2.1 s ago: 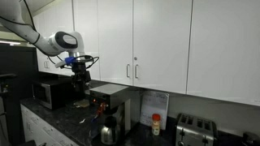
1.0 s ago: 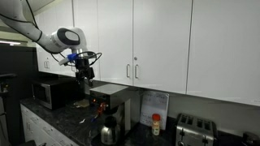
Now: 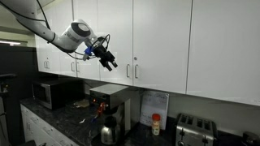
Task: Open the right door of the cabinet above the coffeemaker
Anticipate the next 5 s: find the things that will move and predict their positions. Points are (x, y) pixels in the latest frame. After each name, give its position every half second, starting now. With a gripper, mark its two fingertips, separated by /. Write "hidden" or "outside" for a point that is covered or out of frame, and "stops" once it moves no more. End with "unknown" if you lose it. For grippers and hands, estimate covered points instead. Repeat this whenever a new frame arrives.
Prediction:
gripper: (117, 67)/(112, 70) (125, 66)/(121, 70) (127, 67)/(124, 70) (128, 66)/(124, 70) (132, 64)/(128, 67) (133, 64)/(129, 67) (137, 65)/(132, 68) (139, 65)/(134, 68) (139, 62)/(136, 66) (139, 65)/(135, 68) (139, 68)/(135, 71)

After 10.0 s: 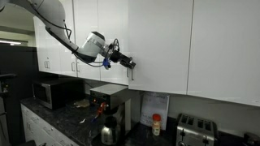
gripper: (135, 65)/(133, 69) (134, 66)/(132, 69) (132, 66)/(131, 69) (131, 66)/(130, 69) (130, 66)/(129, 70) (129, 67)/(129, 70) (127, 66)/(128, 70) (127, 64)/(128, 71) (123, 65)/(119, 71) (122, 63)/(118, 69) (124, 53)/(125, 61)

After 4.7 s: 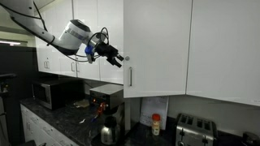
white cabinet door with lock and metal handle: (156, 48) (156, 48) (157, 48) (158, 49) (160, 50) (164, 51) (168, 52) (172, 53) (175, 54) stops
gripper: (123, 60)/(121, 66) (124, 51)/(126, 59) (122, 48)/(127, 58) (124, 45)/(131, 56) (125, 41)/(135, 53) (127, 39)/(138, 52) (126, 49)/(129, 57) (126, 53)/(124, 57) (128, 60)/(122, 60) (119, 66)/(112, 65) (114, 62)/(108, 62)

